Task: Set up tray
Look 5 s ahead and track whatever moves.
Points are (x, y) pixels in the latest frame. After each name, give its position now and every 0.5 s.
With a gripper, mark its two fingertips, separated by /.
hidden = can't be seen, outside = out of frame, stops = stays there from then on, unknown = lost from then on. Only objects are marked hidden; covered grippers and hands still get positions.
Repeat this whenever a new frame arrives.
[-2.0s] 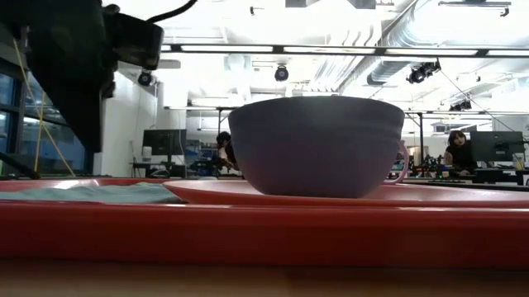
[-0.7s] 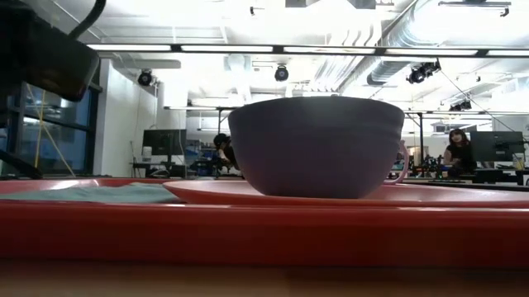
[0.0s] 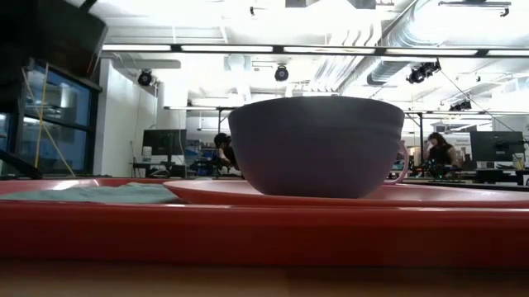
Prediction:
red tray: (264, 221) (264, 221) (264, 221) (264, 221) (264, 221) (264, 221) (264, 221) (264, 221) (264, 221) (269, 222) (281, 224)
purple bowl: (317, 145) (317, 145) (317, 145) (317, 145) (317, 145) (317, 145) (317, 145) (317, 145) (317, 145) (328, 145) (356, 144)
coral plate: (347, 195) (347, 195) (347, 195) (347, 195) (347, 195) (347, 195) (347, 195) (347, 195) (347, 195) (356, 195) (378, 196)
light blue napkin: (101, 194) (101, 194) (101, 194) (101, 194) (101, 194) (101, 194) (101, 194) (101, 194) (101, 194) (110, 194) (132, 196)
robot's left gripper: outside (22, 96)/(22, 96) (45, 84)/(45, 84) (89, 102)/(89, 102) (94, 123)/(94, 123) (78, 157)/(78, 157) (64, 163)/(64, 163) (58, 164)/(58, 164) (15, 180)/(15, 180) (17, 195)/(17, 195) (57, 194)/(57, 194)

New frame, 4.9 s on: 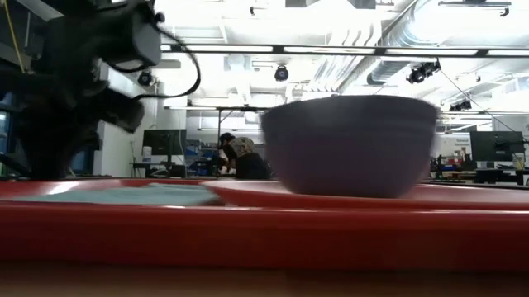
purple bowl: (350, 144) (380, 144) stops
coral plate: (374, 196) (397, 196) stops
light blue napkin: (127, 196) (151, 196) stops
black-handled knife: hidden hidden hidden hidden hidden hidden hidden hidden hidden (127, 175) (134, 121)
robot's left gripper: (43, 196)/(43, 196) (58, 195)/(58, 195) (123, 145)/(123, 145) (124, 146)/(128, 144) (119, 159)/(122, 157) (123, 179)/(124, 181) (126, 183)/(128, 185) (123, 187)/(125, 188) (121, 193)/(121, 194) (122, 188)/(122, 188) (134, 120)/(134, 118)

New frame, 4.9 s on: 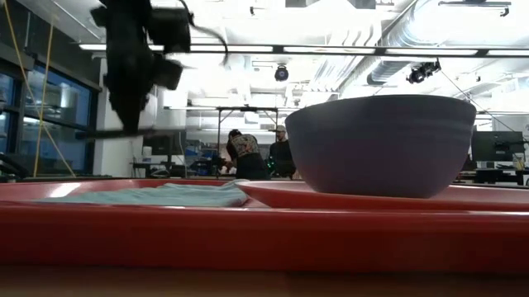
black-handled knife: (129, 133) (153, 72) (151, 51) (149, 55) (156, 83) (172, 98) (177, 124) (176, 143) (175, 158) (171, 181) (176, 197)
robot's left gripper: (131, 136)/(131, 135) (151, 75)/(152, 72) (164, 64)/(166, 60) (158, 41)/(160, 35) (190, 87)/(196, 82) (171, 80)/(178, 77) (185, 138)/(194, 137) (182, 152)/(191, 151) (191, 157)/(199, 156) (189, 180)/(198, 179) (185, 192)/(219, 187)

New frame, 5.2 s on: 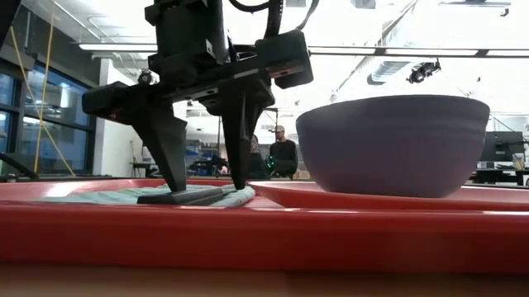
robot's left gripper: (179, 193)/(238, 184) (154, 114)/(205, 114) (153, 70)/(182, 70) (118, 44)/(136, 38) (39, 92)/(45, 90) (65, 124)/(70, 125) (83, 152)/(87, 156) (86, 163)/(91, 169) (63, 183)/(69, 189) (60, 188)/(68, 192) (63, 189)/(66, 191)

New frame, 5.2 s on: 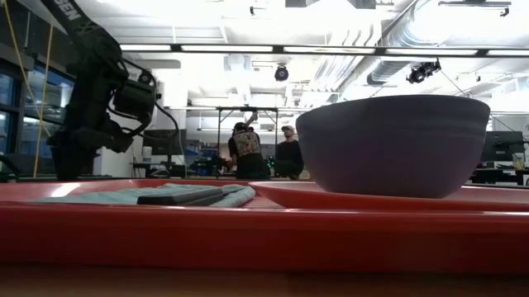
gray-handled fork: hidden hidden (139, 86) hidden hidden (116, 58) (103, 114) (126, 173) (146, 184) (157, 188) (164, 195)
robot's left gripper: (55, 196)/(57, 197) (90, 178)/(90, 178) (157, 85)/(158, 85) outside (157, 33)/(157, 33) (149, 65)/(149, 65) (131, 122)/(132, 122) (168, 174)/(169, 174) (180, 177)/(181, 177) (178, 177)/(185, 177) (172, 177)/(184, 177)

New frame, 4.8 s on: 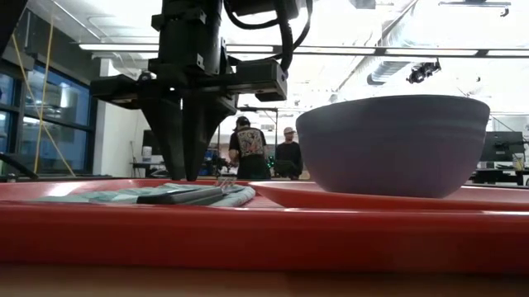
robot's left gripper: (172, 177)/(188, 177) (177, 137)/(186, 136) (110, 98)/(117, 101) (102, 137)/(110, 143) (130, 140)/(140, 138) (83, 163)/(97, 167) (82, 176)/(99, 184) (80, 189)/(98, 195) (87, 199)/(92, 200) (88, 197)/(90, 197) (99, 171)/(101, 171)

